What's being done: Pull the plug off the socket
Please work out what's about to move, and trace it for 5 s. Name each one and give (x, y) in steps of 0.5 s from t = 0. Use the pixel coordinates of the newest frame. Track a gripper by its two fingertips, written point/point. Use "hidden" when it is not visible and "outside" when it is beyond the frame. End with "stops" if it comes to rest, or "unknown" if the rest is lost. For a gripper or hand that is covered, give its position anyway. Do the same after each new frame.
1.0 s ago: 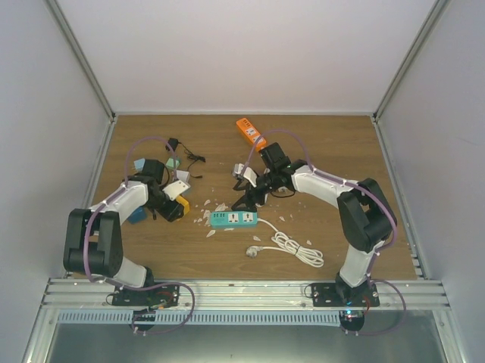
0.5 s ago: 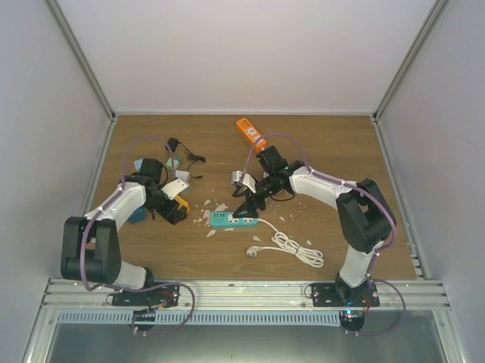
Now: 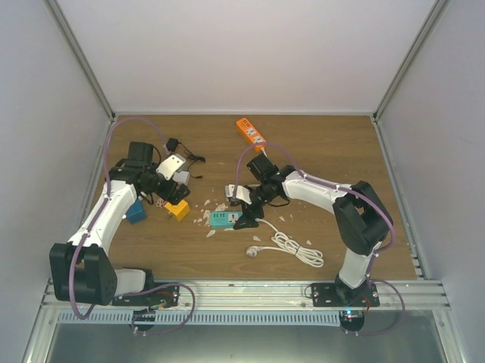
teal power strip: (233, 219) (233, 219) (235, 220) (263, 220) (304, 208) (322, 179) (325, 145) (320, 136) stops
robot's left gripper: (169, 177)/(189, 193) (169, 175)/(190, 190) (169, 175)/(190, 190) (170, 178)/(190, 193) (171, 179)/(191, 193) (175, 176)/(194, 191) (175, 175)/(194, 190) (175, 173)/(194, 188) (174, 151)/(193, 166) (148, 136)/(171, 146) (146, 170)/(168, 178)
robot's right gripper: (235, 228)/(232, 206) (234, 232)/(231, 209) (234, 228)/(233, 215) (264, 227)/(264, 214) (303, 216)/(306, 204) (319, 184)/(325, 176) (320, 147)/(329, 142) (313, 137)/(325, 130) (312, 122)/(332, 111) (320, 140)/(341, 126) (313, 182)/(334, 169)

